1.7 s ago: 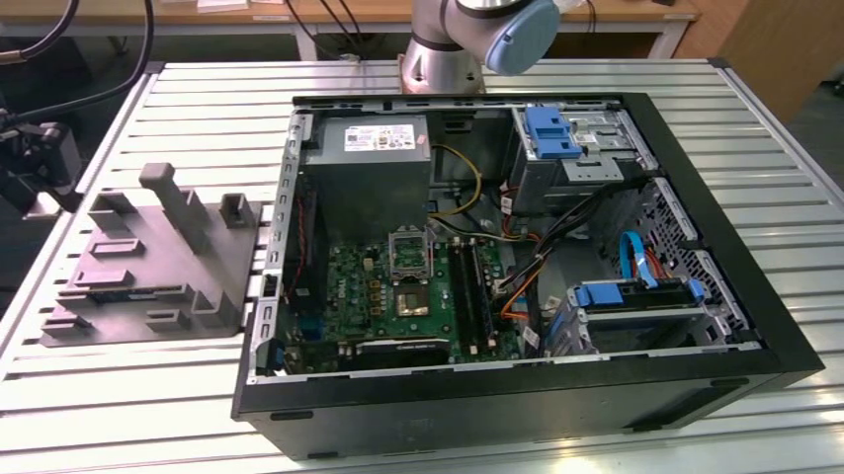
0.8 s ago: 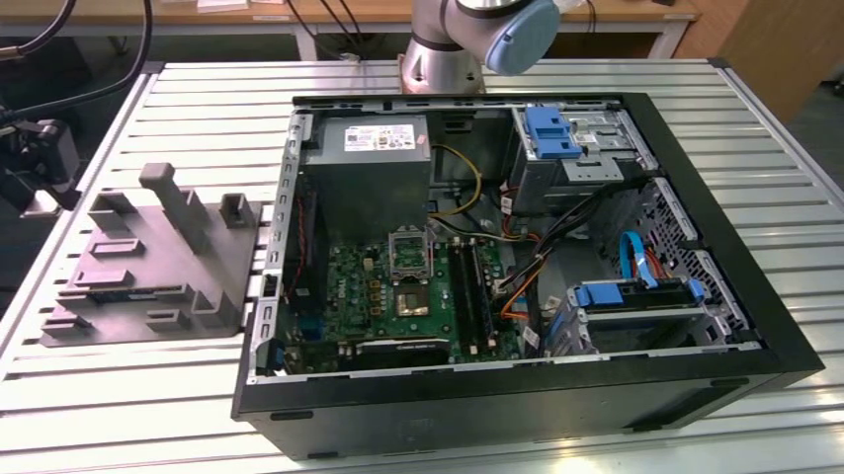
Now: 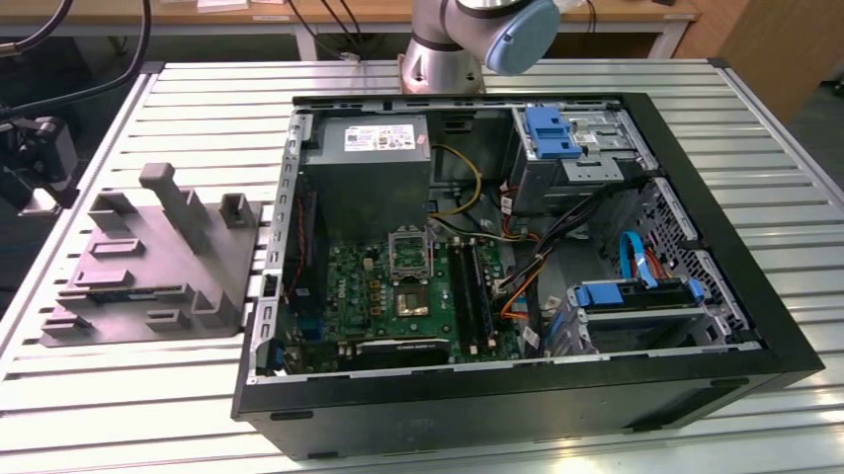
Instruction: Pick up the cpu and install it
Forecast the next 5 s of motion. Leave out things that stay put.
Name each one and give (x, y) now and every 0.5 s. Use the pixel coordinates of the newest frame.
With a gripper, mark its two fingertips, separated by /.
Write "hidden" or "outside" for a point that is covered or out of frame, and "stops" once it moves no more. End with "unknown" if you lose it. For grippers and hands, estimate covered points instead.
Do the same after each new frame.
silver square CPU: (40, 201) (38, 200) (36, 199) (35, 198) (33, 196) (32, 195) (30, 193) (29, 192) (26, 190) stops
gripper: (76, 210)/(39, 212) (75, 209)/(38, 211) (73, 208)/(37, 209) (72, 206)/(35, 208) (71, 205)/(34, 207) (69, 204)/(32, 205) (68, 202)/(31, 204) (66, 201)/(29, 202) (65, 199)/(27, 201) stops

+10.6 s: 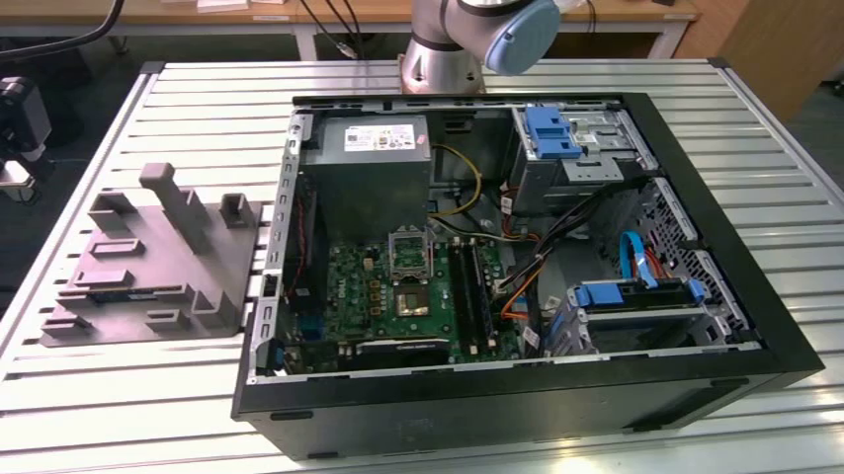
silver square CPU: (13, 174) (13, 174) (13, 174) (13, 174) (13, 173) (10, 169) (5, 163) (3, 160) stops
gripper: (51, 184)/(12, 186) (51, 184)/(12, 186) (52, 184)/(13, 186) (52, 184)/(13, 186) (52, 184)/(13, 186) (48, 180)/(9, 182) (43, 174)/(3, 176) (37, 169)/outside (32, 163)/outside stops

